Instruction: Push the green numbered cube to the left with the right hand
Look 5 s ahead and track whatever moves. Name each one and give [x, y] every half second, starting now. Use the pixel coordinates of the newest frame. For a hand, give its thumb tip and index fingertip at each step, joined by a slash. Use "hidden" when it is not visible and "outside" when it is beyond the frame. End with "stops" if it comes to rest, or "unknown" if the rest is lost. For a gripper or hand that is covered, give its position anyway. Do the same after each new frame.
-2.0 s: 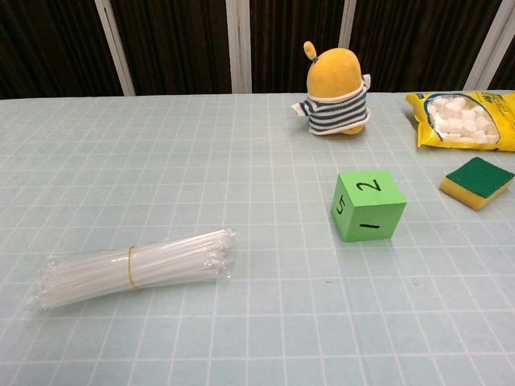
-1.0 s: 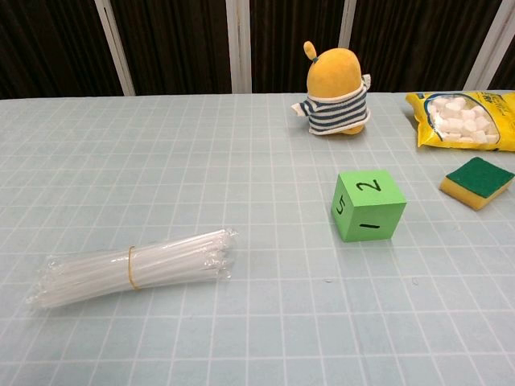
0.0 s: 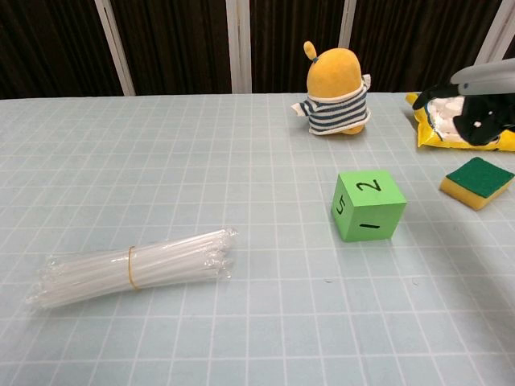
green numbered cube: [368, 204] [368, 204] [368, 204] [368, 205] [370, 208] [376, 212] [375, 219] [376, 222] [372, 225] [363, 234] [351, 237]
right robot hand: [457, 121]/[415, 107] [403, 155]/[371, 155] [400, 161]/[372, 168] [400, 166]/[372, 173] [406, 169]/[378, 176] [422, 173]/[393, 182] [431, 180]/[400, 190] [445, 187]/[412, 201] [450, 196]/[416, 213] [442, 212]/[404, 229] [423, 223]/[387, 240]

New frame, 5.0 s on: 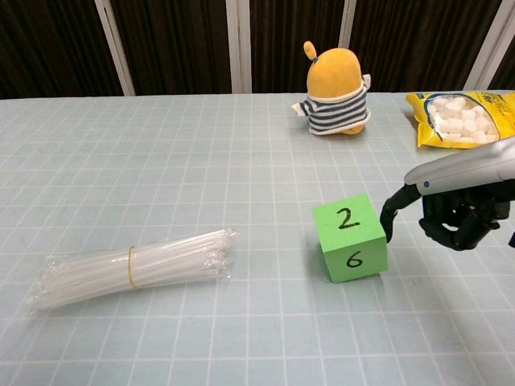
green numbered cube: [351, 237] [360, 241] [351, 242] [349, 245] [346, 248] [342, 252] [333, 250] [326, 239] [325, 223] [327, 216] [327, 216]
right robot hand: [423, 223]/[387, 240] [437, 233]/[399, 252] [430, 251]/[389, 269] [427, 262]/[387, 280] [420, 270]/[380, 287] [404, 284]/[362, 302] [382, 287]/[336, 298] [364, 277]/[318, 283] [356, 259]/[313, 263] [386, 242]/[339, 248] [435, 220]/[378, 228]

